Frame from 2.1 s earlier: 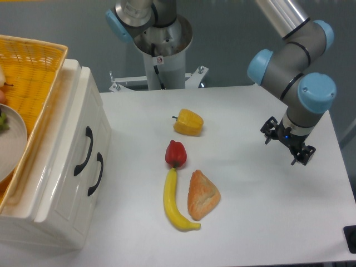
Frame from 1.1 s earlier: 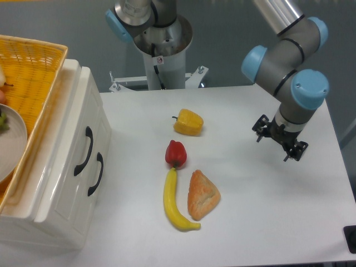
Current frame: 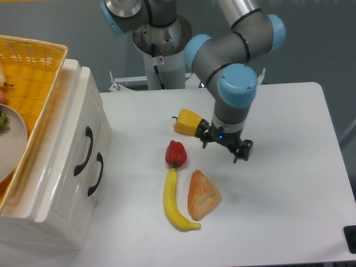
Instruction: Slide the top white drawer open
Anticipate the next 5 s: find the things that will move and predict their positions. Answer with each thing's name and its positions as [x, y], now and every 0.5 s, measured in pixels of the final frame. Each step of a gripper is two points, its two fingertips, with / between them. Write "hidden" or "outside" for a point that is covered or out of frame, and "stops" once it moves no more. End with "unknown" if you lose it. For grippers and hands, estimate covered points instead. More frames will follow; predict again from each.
gripper: [232, 160]/[203, 147] [200, 158]/[171, 146] [167, 160]/[137, 149] [155, 157]/[124, 146] [132, 155]/[100, 143] [127, 154]/[95, 141] [121, 154]/[88, 141] [115, 156]/[86, 143] [114, 157]/[87, 146] [111, 158]/[87, 147] [106, 159]/[85, 150]

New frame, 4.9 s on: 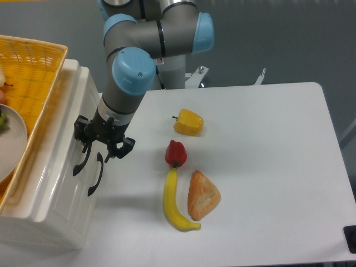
top white drawer: [67, 146] [67, 146] [67, 146] [67, 146] [67, 146] [67, 146] [69, 147] [72, 148] [78, 150] [85, 151] [90, 151]
gripper: [106, 159]/[85, 150] [102, 158]/[84, 150] [99, 158]/[84, 151] [95, 156]/[84, 151] [91, 155]/[85, 152] [92, 155]/[86, 153] [95, 156]/[90, 154] [103, 157]/[98, 155] [117, 159]/[113, 158] [130, 161]/[126, 160] [138, 162]/[134, 161]

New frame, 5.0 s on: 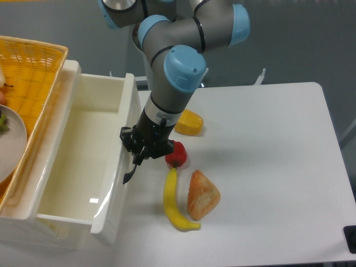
top white drawer: [90, 151] [94, 152] [98, 152] [99, 153] [101, 153] [102, 154] [100, 153] stops
gripper: [138, 162]/[134, 161] [150, 162]/[146, 161] [157, 162]/[153, 161] [163, 163]/[153, 161] [173, 165]/[159, 161] [176, 165]/[159, 162] [177, 167]/[154, 162] [182, 167]/[153, 161] [209, 166]/[176, 159] [246, 165]/[214, 155] [266, 165]/[238, 151]

